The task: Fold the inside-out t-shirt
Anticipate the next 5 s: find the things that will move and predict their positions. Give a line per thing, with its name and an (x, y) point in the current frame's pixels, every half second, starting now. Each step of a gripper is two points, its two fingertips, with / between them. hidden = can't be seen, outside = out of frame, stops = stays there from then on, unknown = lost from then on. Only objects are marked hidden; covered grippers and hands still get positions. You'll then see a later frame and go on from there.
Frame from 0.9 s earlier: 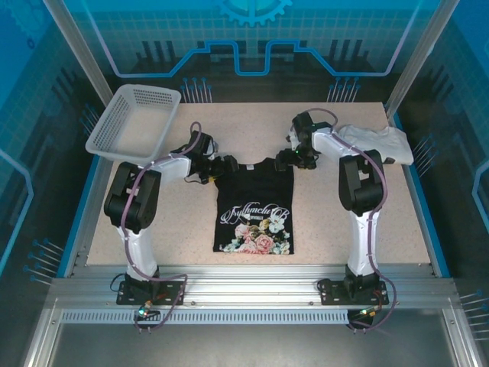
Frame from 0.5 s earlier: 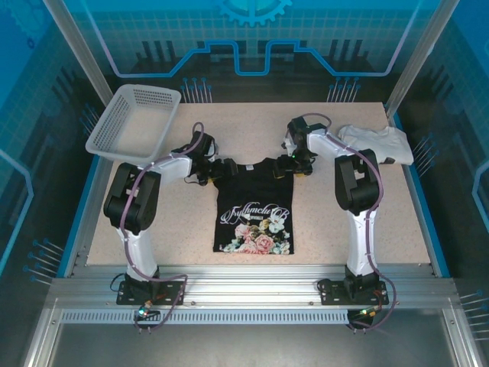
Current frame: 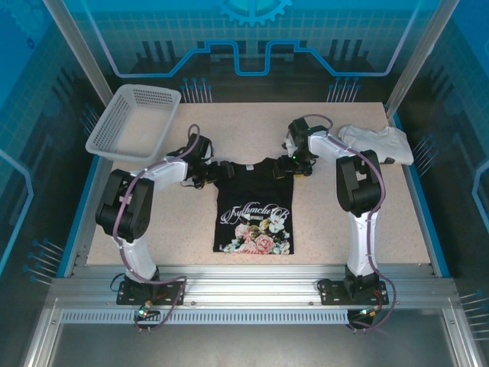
black floral t-shirt: (254, 207) (254, 208) (253, 197) (249, 171) (246, 144) (248, 163) (250, 188) stops
robot's left gripper: (210, 182)/(230, 175) (222, 185)/(236, 180) (234, 185)/(238, 184) (230, 181)/(232, 180) (221, 120)/(222, 118) (224, 165)/(226, 164) (222, 186)/(224, 185) (214, 192)/(223, 187) (211, 192)/(225, 188) (213, 198)/(226, 193) (210, 189)/(225, 183)
robot's right gripper: (278, 178)/(294, 177) (274, 180)/(287, 180) (271, 183)/(277, 183) (273, 178)/(274, 178) (270, 110)/(272, 110) (277, 160)/(278, 160) (273, 176)/(274, 176) (275, 182)/(284, 182) (260, 189)/(269, 187) (265, 192)/(277, 192) (272, 186)/(290, 189)

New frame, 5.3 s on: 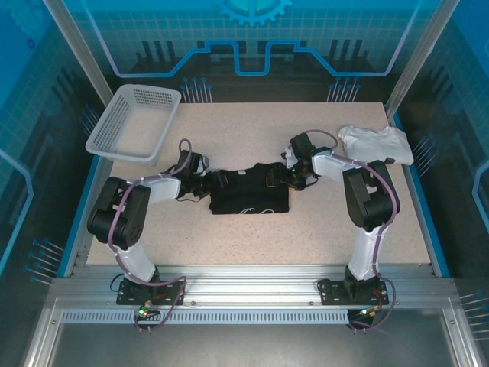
black floral t-shirt: (249, 190) (267, 178) (285, 166) (321, 146) (350, 134) (367, 139) (373, 145) stops
robot's left gripper: (215, 189)/(225, 184) (217, 190)/(226, 184) (202, 182)/(218, 174) (198, 177)/(215, 170) (200, 184)/(216, 176) (203, 188)/(219, 180) (205, 189)/(222, 181) (184, 175)/(206, 168) (157, 176)/(184, 171) (156, 171)/(182, 170) (157, 170)/(182, 169)
robot's right gripper: (268, 185)/(283, 188) (264, 187)/(267, 188) (285, 168)/(288, 168) (331, 131)/(333, 130) (354, 116)/(357, 116) (389, 127)/(392, 127) (380, 130)/(401, 125) (320, 153)/(349, 145) (318, 179)/(346, 177) (328, 173)/(356, 173) (318, 172)/(344, 170)

